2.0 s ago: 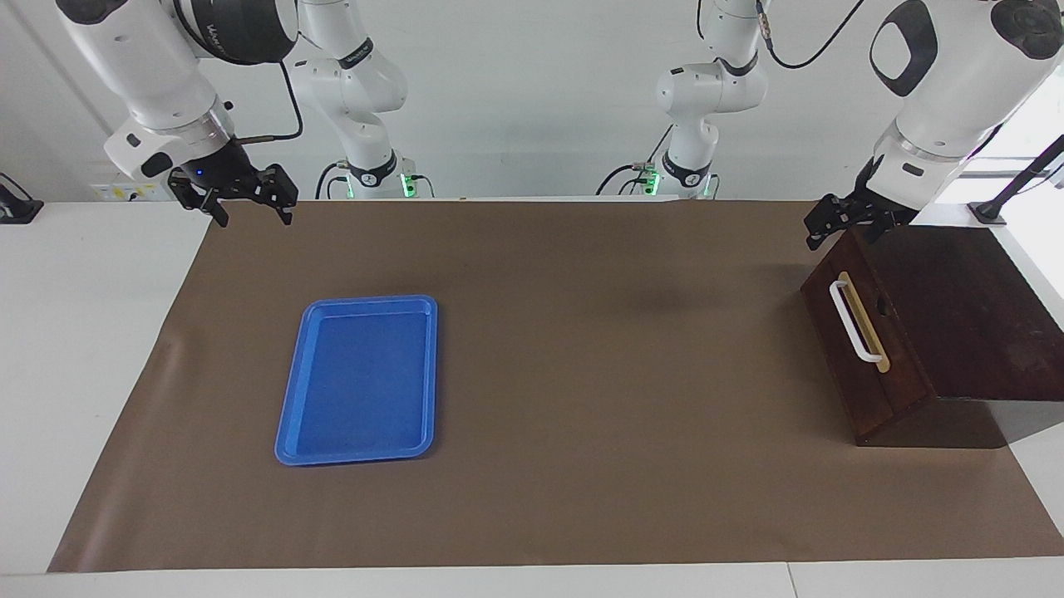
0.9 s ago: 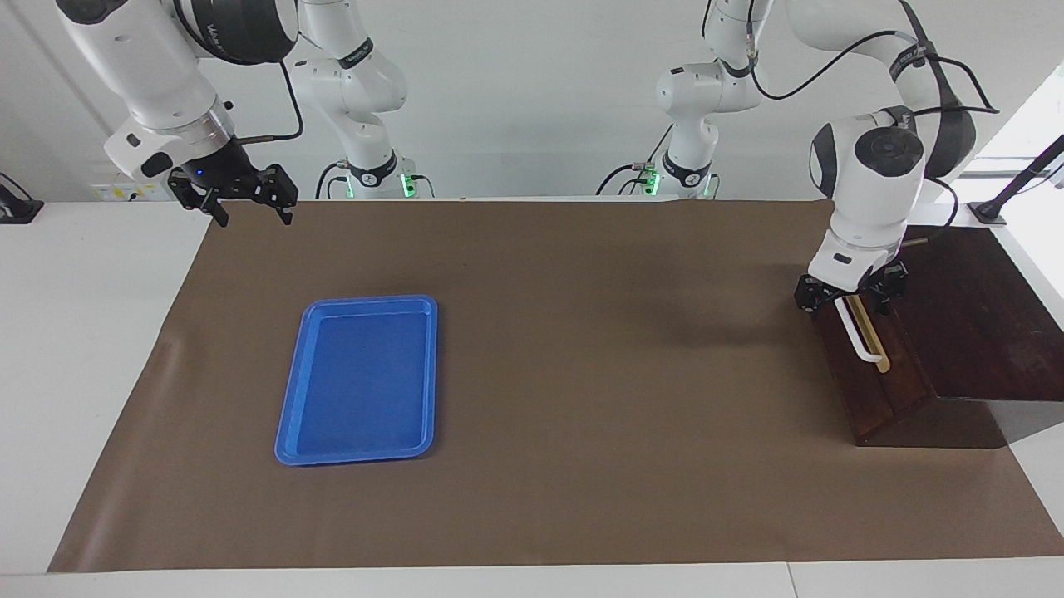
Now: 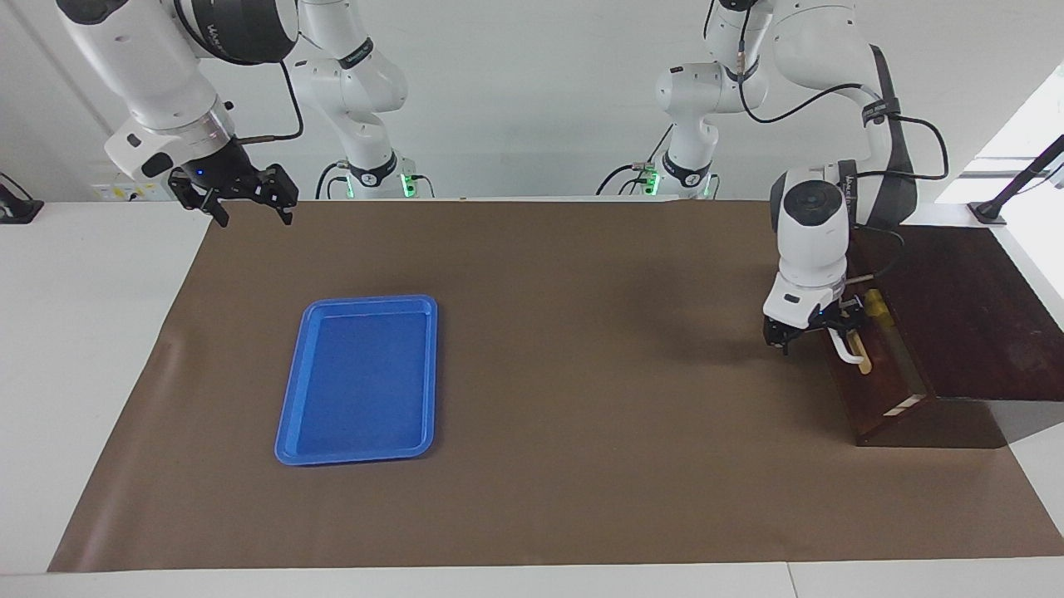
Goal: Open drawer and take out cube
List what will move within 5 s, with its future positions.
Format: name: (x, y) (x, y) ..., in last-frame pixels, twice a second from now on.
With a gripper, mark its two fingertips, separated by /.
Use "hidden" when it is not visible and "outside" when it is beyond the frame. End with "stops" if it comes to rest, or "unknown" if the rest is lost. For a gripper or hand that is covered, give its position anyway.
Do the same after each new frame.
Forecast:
wooden drawer with white handle: (916, 326) (865, 327) (843, 327) stops
yellow cube: (880, 304) (833, 306) (812, 306) (810, 306) (810, 306) (810, 306) (810, 306) (812, 305) (799, 296) (728, 274) (651, 259)
robot's left gripper: (788, 351)/(840, 341) (731, 351)/(782, 341) (713, 348)/(763, 338) (759, 331)/(812, 314) (845, 322)/(886, 296) (863, 332)/(856, 290) (845, 328)/(826, 288) (832, 320)/(819, 293) (851, 303)/(837, 279) (766, 285)/(753, 260) (674, 271)/(664, 248)
robot's right gripper: (227, 222)/(287, 220) (227, 222)/(287, 220) (227, 222)/(286, 221) (232, 230)/(291, 214) (300, 240)/(343, 207) (408, 238)/(428, 196) (492, 239)/(490, 198) (542, 257)/(532, 222) (568, 254)/(558, 219) (601, 273)/(592, 233) (615, 290)/(605, 251)

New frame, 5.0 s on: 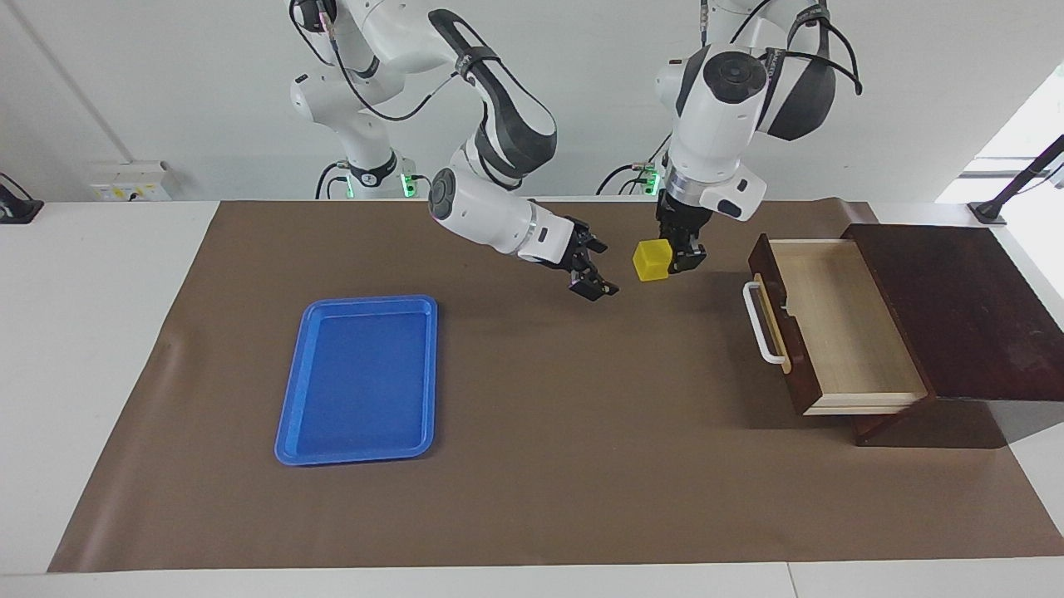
yellow cube: (652, 259) (627, 259) (627, 259) (627, 258) (627, 260) (604, 272) (533, 298) (494, 307) (455, 316) (416, 325) (389, 332)
robot's left gripper: (676, 272)/(666, 249) (648, 272)/(639, 249) (649, 272)/(639, 250) (648, 272)/(639, 250) (677, 283)/(662, 244) (741, 313)/(729, 273) (782, 332)/(775, 292) stops
robot's right gripper: (615, 290)/(605, 251) (630, 286)/(618, 248) (637, 281)/(624, 246) (637, 277)/(629, 254) (636, 278)/(628, 256) (616, 290)/(609, 267) (525, 324)/(521, 298) (429, 353)/(430, 327) (391, 349)/(392, 326) (397, 347)/(398, 325) (396, 352)/(398, 319)

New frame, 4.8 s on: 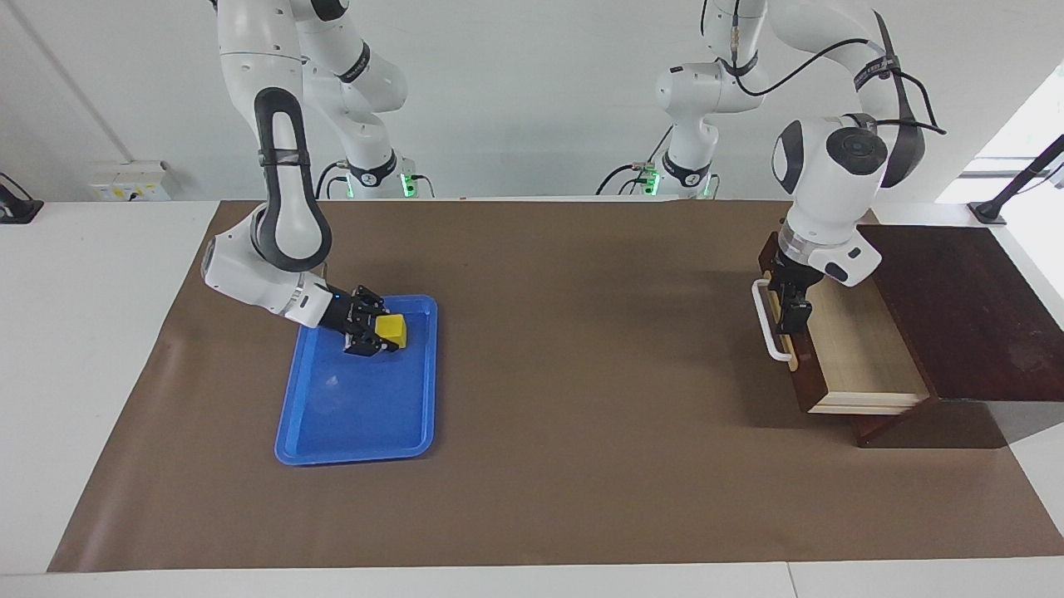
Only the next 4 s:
wooden drawer with white handle: (848, 326) (848, 326) (851, 326) (869, 326) (929, 326) stops
robot's left gripper: (784, 331)/(776, 292) (760, 337)/(754, 297) (796, 339)/(784, 298) (837, 338)/(818, 297) (894, 333)/(868, 294) (856, 323)/(845, 281) (822, 267)/(856, 240) (806, 252)/(853, 240) (805, 242)/(856, 236)
robot's right gripper: (397, 349)/(399, 323) (393, 356)/(396, 319) (393, 352)/(402, 310) (366, 319)/(383, 272) (302, 277)/(344, 236) (266, 233)/(325, 220) (248, 233)/(308, 229) (241, 236)/(300, 232) (239, 235)/(298, 232)

